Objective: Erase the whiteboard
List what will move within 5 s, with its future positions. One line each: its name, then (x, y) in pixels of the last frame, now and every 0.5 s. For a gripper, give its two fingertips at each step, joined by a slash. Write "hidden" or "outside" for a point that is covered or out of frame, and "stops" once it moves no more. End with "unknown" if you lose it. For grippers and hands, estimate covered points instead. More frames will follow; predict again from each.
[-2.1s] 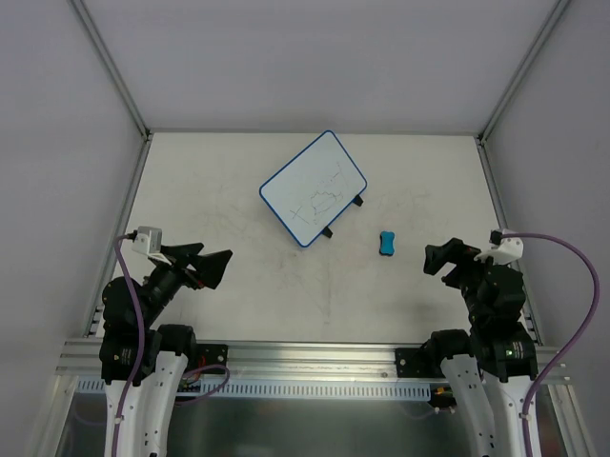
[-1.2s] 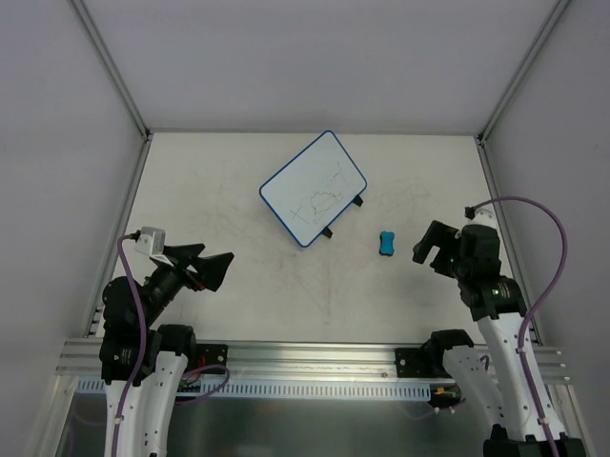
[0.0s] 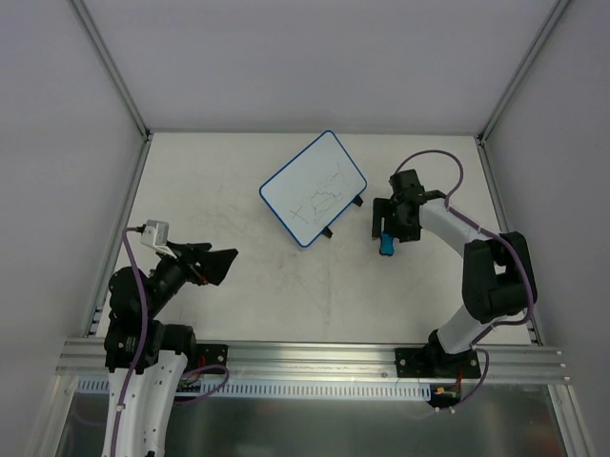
blue bone-shaped eraser: (387, 243) (387, 243) (387, 243) (387, 243) (387, 230) (380, 201) (370, 181) (363, 173) (356, 169) (339, 163) (323, 156)
left gripper: (237, 250)/(212, 245) (239, 252)/(214, 247) (240, 251)/(215, 246) (241, 249)/(217, 246) (250, 228)/(228, 227) (258, 204)/(241, 206) (266, 192)/(252, 196) (272, 189)/(262, 194) (276, 192)/(270, 194) stops
right gripper: (376, 237)/(397, 239) (377, 239)/(396, 240) (380, 240)/(394, 241) (382, 241)/(394, 241) (382, 228)/(394, 228) (375, 197)/(387, 199) (366, 177)/(377, 180) (358, 169)/(370, 172) (351, 165)/(363, 168) (334, 159)/(345, 161) (318, 152)/(329, 154)

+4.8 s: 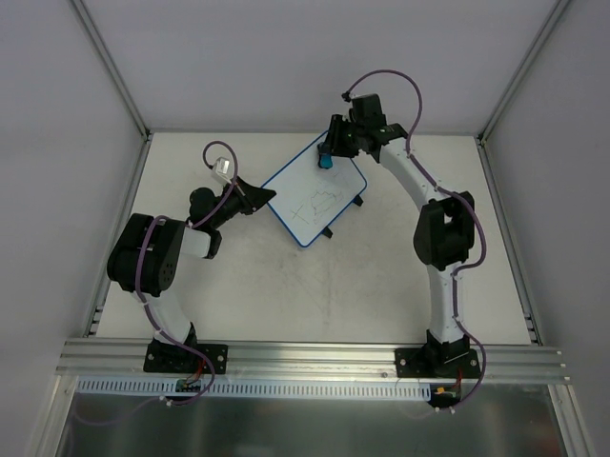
blue bone-shaped eraser: (325, 156) (319, 156) (324, 158) (338, 162) (336, 163) (313, 164) (308, 170) (333, 180) (354, 188) (341, 184) (323, 178)
right gripper: (320, 152)/(332, 154) (315, 152)/(326, 155) (319, 154)/(331, 157) (334, 158)/(345, 162) (332, 159)/(343, 163) (309, 160)/(320, 164) (304, 167)/(315, 170) (329, 176)/(340, 180) (349, 183)/(359, 189) (337, 179)/(347, 184) (319, 174)/(329, 178)

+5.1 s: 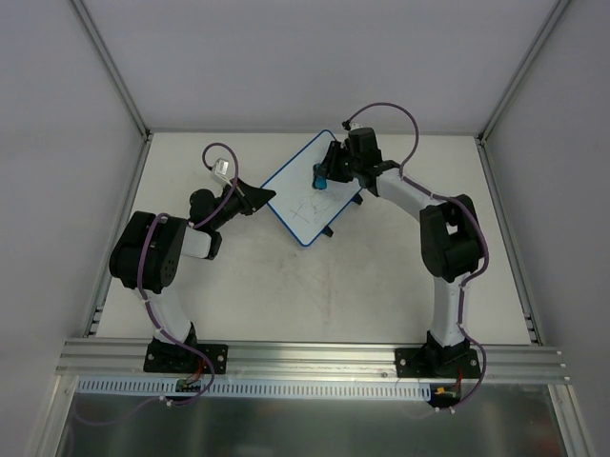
blue bone-shaped eraser: (319, 177) (296, 183) (309, 186) (333, 189) (346, 192) (343, 192) (311, 193) (290, 199) (289, 203) (315, 202) (339, 205)
right gripper: (315, 173)/(326, 177) (292, 179)/(303, 184) (304, 183)/(315, 187) (329, 184)/(338, 191) (343, 188)/(352, 195) (339, 187)/(348, 195) (307, 190)/(317, 195) (285, 197)/(296, 201) (284, 200)/(295, 205) (311, 198)/(321, 204) (336, 200)/(344, 207)

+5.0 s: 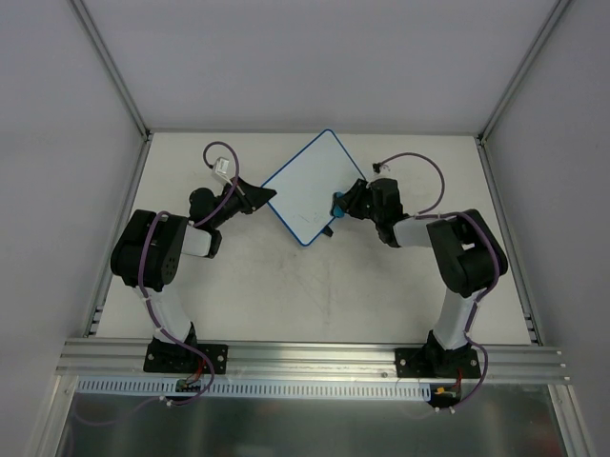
blue bone-shaped eraser: (338, 205) (343, 204) (320, 204) (289, 216) (283, 222) (300, 217) (314, 215) (321, 213) (340, 211) (359, 211) (373, 227)
right gripper: (335, 200)/(344, 208) (339, 200)/(349, 207) (315, 201)/(326, 207) (284, 214)/(295, 219) (278, 220)/(289, 224) (295, 214)/(305, 220) (310, 211)/(320, 218) (318, 209)/(327, 216) (337, 208)/(346, 215) (355, 208)/(365, 212) (367, 224)/(379, 228)

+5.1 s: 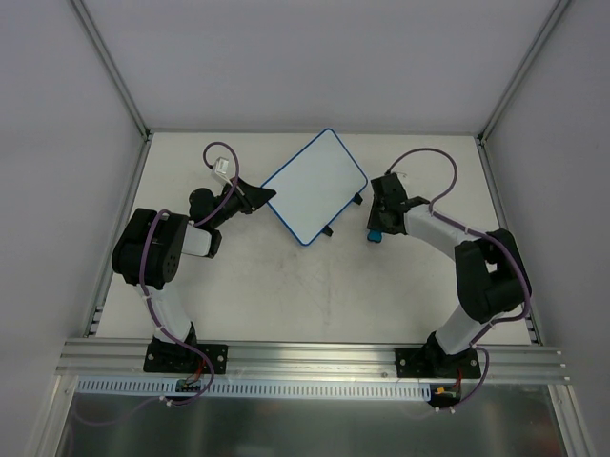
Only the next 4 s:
left gripper: (276, 191)/(272, 194) (276, 191)/(272, 194) (277, 193)/(270, 194) (280, 197)/(267, 194) (283, 200)/(263, 196) (265, 208)/(240, 203) (244, 229)/(219, 226) (240, 247)/(214, 245) (240, 248)/(214, 247)
right gripper: (370, 228)/(381, 230) (367, 237)/(378, 239) (361, 238)/(382, 240) (361, 239)/(383, 241) (361, 231)/(382, 234) (383, 234)/(403, 236) (404, 268)/(424, 272) (410, 280)/(429, 285) (410, 280)/(428, 284)

